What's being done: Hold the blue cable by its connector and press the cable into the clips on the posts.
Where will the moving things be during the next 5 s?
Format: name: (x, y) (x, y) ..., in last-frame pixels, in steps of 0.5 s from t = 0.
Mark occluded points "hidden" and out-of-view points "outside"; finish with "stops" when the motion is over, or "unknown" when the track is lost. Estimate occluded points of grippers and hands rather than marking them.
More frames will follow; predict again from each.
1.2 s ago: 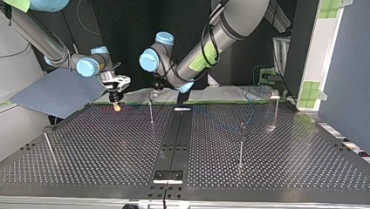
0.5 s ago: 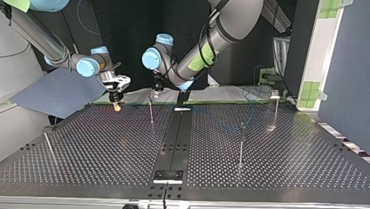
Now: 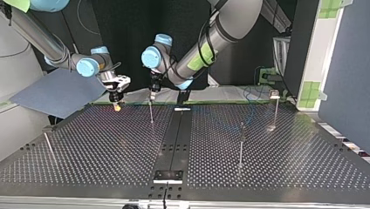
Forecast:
blue cable: (202, 111) (202, 111) (202, 111) (202, 111) (202, 111) (202, 111) (202, 111) (198, 112) (195, 114) (192, 114) (190, 114)
robot's left gripper: (154, 95) (155, 95) (156, 94) (155, 87) (148, 82) (151, 83) (158, 82) (166, 77) (179, 68) (189, 59) (196, 53)
robot's right gripper: (120, 105) (120, 105) (120, 105) (120, 105) (120, 105) (120, 105) (121, 104) (116, 104) (101, 109) (88, 117) (86, 118)

